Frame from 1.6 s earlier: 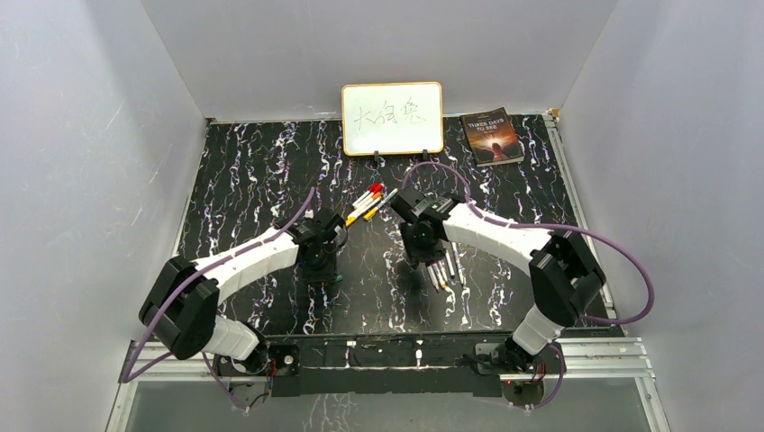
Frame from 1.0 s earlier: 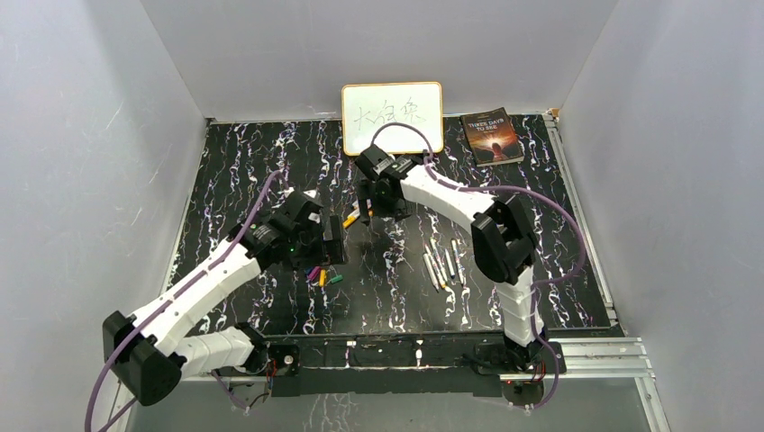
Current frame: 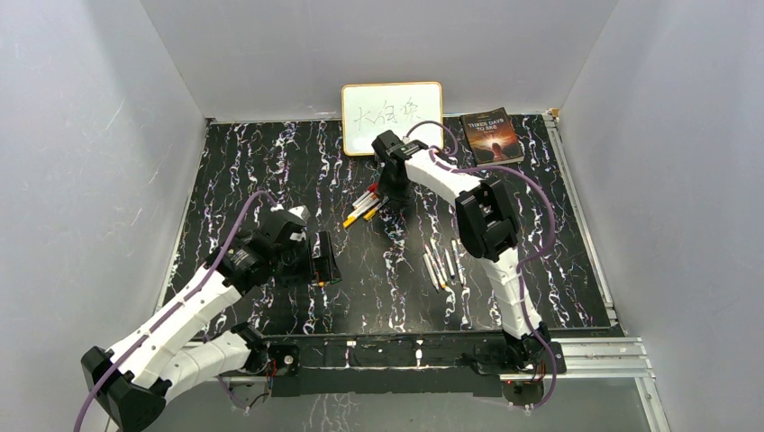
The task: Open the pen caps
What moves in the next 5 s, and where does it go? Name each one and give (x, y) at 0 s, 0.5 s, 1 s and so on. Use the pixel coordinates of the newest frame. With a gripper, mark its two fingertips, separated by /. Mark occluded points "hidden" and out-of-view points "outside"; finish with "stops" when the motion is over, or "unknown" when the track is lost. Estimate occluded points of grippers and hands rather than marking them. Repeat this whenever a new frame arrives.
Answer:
white marker pen: (383, 203) (391, 204) (397, 209) (399, 228) (400, 240) (401, 243) (397, 241) (380, 234) (363, 236) (357, 235) hidden
yellow pen cap: (370, 215) (383, 220) (394, 228) (401, 246) (404, 257) (407, 260) (403, 258) (385, 254) (364, 258) hidden hidden
robot's left gripper: (305, 282)/(340, 276) (304, 284)/(339, 279) (305, 285)/(339, 282) (309, 283)/(343, 280) (319, 281)/(353, 273) (328, 276)/(361, 266) (338, 269)/(371, 262) (344, 262)/(373, 255) (351, 259)/(377, 252) (358, 256)/(379, 248) (364, 257)/(376, 251)
robot's right gripper: (385, 201)/(399, 206) (388, 199)/(397, 203) (396, 207)/(401, 208) (397, 212)/(400, 213) (401, 232)/(405, 232) (399, 240)/(403, 239) (401, 240)/(404, 240) (394, 232)/(398, 231) (374, 243)/(377, 245) (357, 231)/(359, 233) (351, 227)/(353, 229)

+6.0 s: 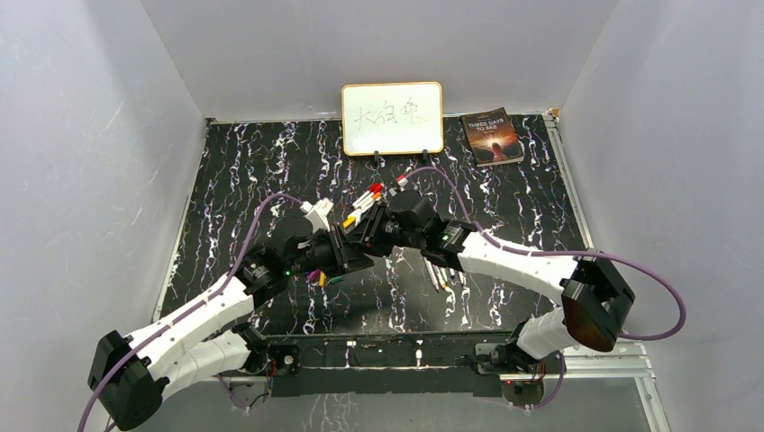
white marker pen: hidden hidden hidden (393, 181) (408, 207) (417, 257) (421, 266) (423, 271) stops
robot's left gripper: (371, 262)/(372, 261) (369, 266)/(371, 265) (368, 279)/(369, 279) (359, 299)/(361, 298) (361, 301)/(363, 301) (363, 300)/(365, 299) (363, 299)/(365, 299) (363, 299)/(366, 298) (359, 301)/(361, 300) (344, 301)/(347, 300) (351, 293)/(354, 292)
robot's right gripper: (342, 241)/(347, 244) (343, 245)/(346, 247) (361, 207)/(363, 209) (384, 175)/(387, 177) (403, 228)/(407, 228) (422, 271)/(426, 270) (422, 274)/(426, 273) (424, 279)/(430, 277) (424, 280)/(431, 278) (417, 271)/(430, 268) (414, 268)/(429, 265)

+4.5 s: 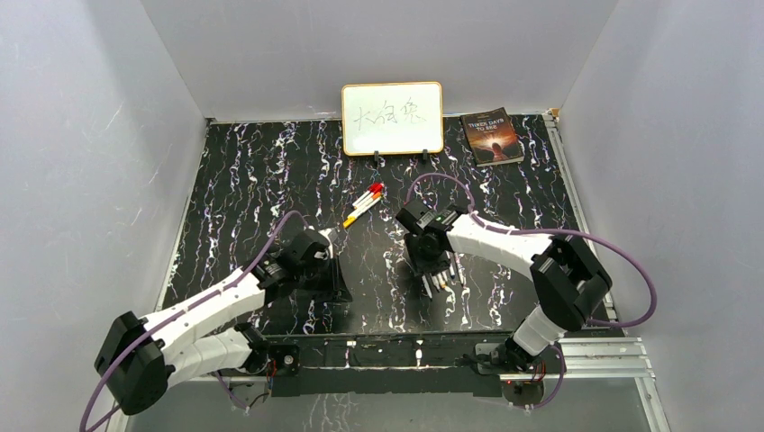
robot's left gripper: (348, 299)/(351, 299) (347, 297)/(349, 297) (347, 283)/(350, 283) (338, 277)/(342, 277) (321, 281)/(325, 281) (317, 283)/(326, 282) (313, 268)/(339, 264) (303, 270)/(339, 263) (296, 280)/(331, 273) (291, 282)/(326, 277) (287, 286)/(323, 282)
robot's right gripper: (420, 276)/(432, 273) (415, 268)/(429, 266) (414, 267)/(428, 264) (414, 268)/(428, 266) (414, 270)/(428, 267) (413, 272)/(428, 270) (395, 265)/(422, 261) (359, 234)/(382, 233) (355, 214)/(372, 217) (361, 210)/(375, 216) (367, 211)/(374, 214)

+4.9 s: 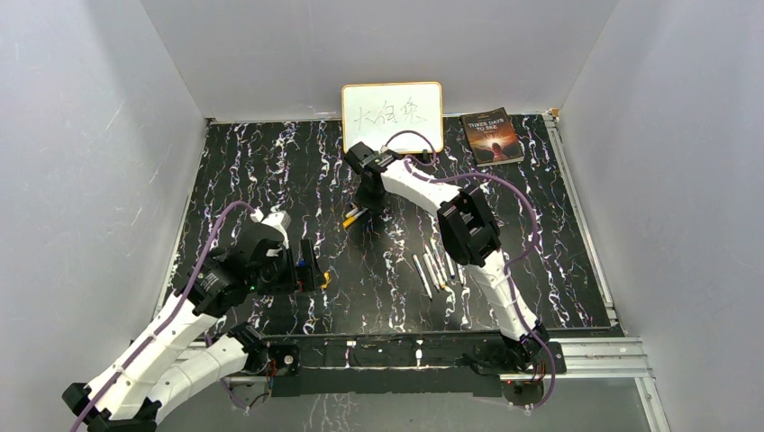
white marker pen: (365, 209) (371, 213) (378, 220) (384, 230) (382, 237) (373, 237) (372, 236) (374, 235) (376, 235) (381, 237) (384, 240)
yellow pen cap: (350, 222) (358, 227) (373, 236) (384, 248) (383, 256) (375, 259) hidden hidden (375, 257) (377, 259) (381, 260)
robot's left gripper: (289, 283)/(325, 279) (287, 286)/(323, 283) (288, 287)/(323, 284) (299, 288)/(334, 286) (331, 281)/(360, 274) (365, 277)/(391, 268) (386, 275)/(410, 268) (379, 267)/(398, 260) (384, 266)/(389, 264) (386, 269)/(389, 268) (389, 271)/(391, 271)
robot's right gripper: (363, 210)/(373, 214) (372, 213)/(378, 215) (376, 215)/(386, 216) (381, 219)/(384, 220) (384, 230)/(388, 230) (379, 240)/(382, 240) (372, 239)/(374, 240) (371, 236)/(374, 237) (373, 237)/(376, 238) (373, 237)/(380, 240) (376, 244)/(385, 248)

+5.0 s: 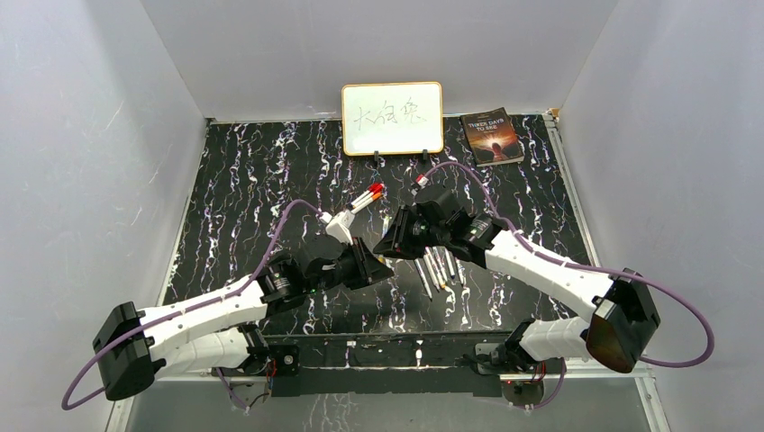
white marker pen: (423, 276) (423, 276) (423, 276) (423, 276) (423, 276) (423, 276) (423, 275) (431, 273) (438, 271) stops
white marker pen: (384, 240) (384, 240) (383, 241) hidden hidden hidden (405, 273) (417, 269) (428, 264) stops
yellow pen cap: (381, 260) (381, 262) (380, 264) hidden hidden hidden (364, 298) (364, 298) (363, 297) (367, 298) (374, 296)
robot's left gripper: (390, 272)/(392, 271) (389, 274)/(392, 274) (389, 276)/(391, 275) (388, 299)/(390, 299) (372, 310)/(375, 309) (369, 310)/(373, 309) (369, 310)/(373, 310) (369, 309)/(373, 309) (365, 308)/(369, 308) (358, 307)/(363, 306) (349, 310)/(373, 307)
robot's right gripper: (375, 250)/(379, 252) (375, 251)/(377, 252) (377, 249)/(379, 250) (418, 184)/(420, 186) (406, 220)/(409, 220) (400, 273)/(404, 272) (409, 283)/(412, 282) (420, 273)/(423, 272) (429, 269)/(433, 268) (426, 268)/(434, 266) (410, 265)/(426, 261)

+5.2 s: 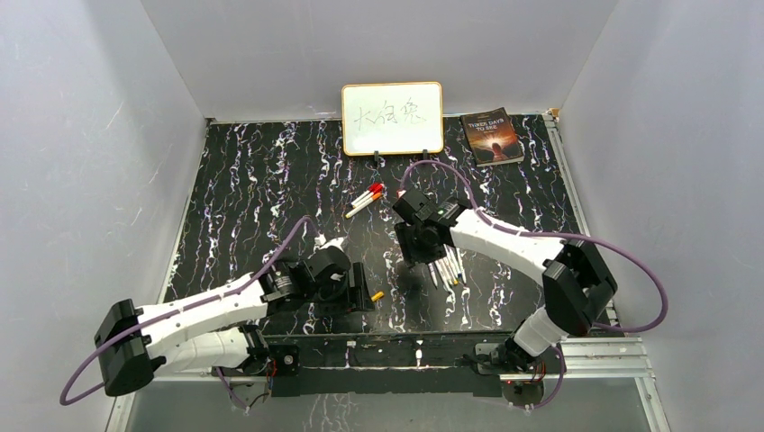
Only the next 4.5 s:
yellow pen cap: (377, 296) hidden hidden (366, 294) (345, 291) (321, 287) stops
robot's left gripper: (349, 310)/(373, 307) (359, 295)/(388, 297) (353, 291)/(380, 297) (361, 288)/(378, 294) (366, 287)/(373, 289) (336, 288)/(343, 288) (314, 286)/(323, 286) (315, 271)/(344, 269) (315, 260)/(352, 259) (316, 266)/(352, 262)
robot's right gripper: (410, 265)/(426, 261) (407, 252)/(424, 250) (415, 243)/(427, 242) (422, 230)/(430, 230) (424, 231)/(431, 231) (423, 232)/(430, 232) (420, 230)/(427, 230) (408, 241)/(435, 241) (407, 259)/(441, 259) (401, 262)/(436, 263)

